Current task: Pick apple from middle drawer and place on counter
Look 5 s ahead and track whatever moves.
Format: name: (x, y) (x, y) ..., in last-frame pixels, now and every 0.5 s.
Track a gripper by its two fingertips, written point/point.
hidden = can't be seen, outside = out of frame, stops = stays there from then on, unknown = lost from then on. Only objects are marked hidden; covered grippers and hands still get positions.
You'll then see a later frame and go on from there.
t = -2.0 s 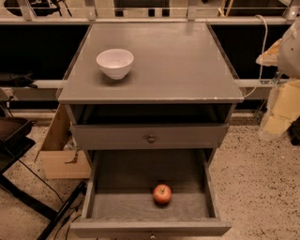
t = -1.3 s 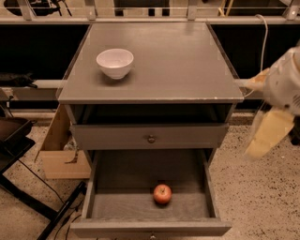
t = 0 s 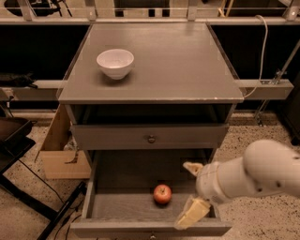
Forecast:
red apple: (162, 194) (162, 194) (162, 194) (162, 194) (162, 194) (161, 194) (159, 195) (158, 193) (154, 191) (165, 164) (182, 120)
robot gripper: (178, 227)/(184, 165) (171, 222)/(180, 167) (164, 216)/(176, 169) (158, 213)/(172, 172) (154, 212)/(168, 174) (151, 211)/(163, 177) (149, 208)/(158, 181) (148, 205)/(156, 181) (145, 202)/(150, 180) (154, 173)/(158, 155) (169, 128)/(173, 113)

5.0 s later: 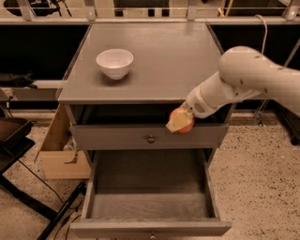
red apple: (182, 120) (184, 116) (180, 121) (175, 123) (175, 109) (181, 81) (188, 67) (196, 68) (202, 73) stops
robot gripper: (169, 128)/(173, 113) (171, 123)/(176, 108) (166, 129)/(170, 113) (160, 132)/(164, 116) (159, 117)/(164, 101) (165, 85)/(170, 73) (172, 67)/(178, 59) (181, 69)/(186, 60) (188, 72)/(193, 63) (187, 72)/(192, 63) (185, 73)/(194, 63)

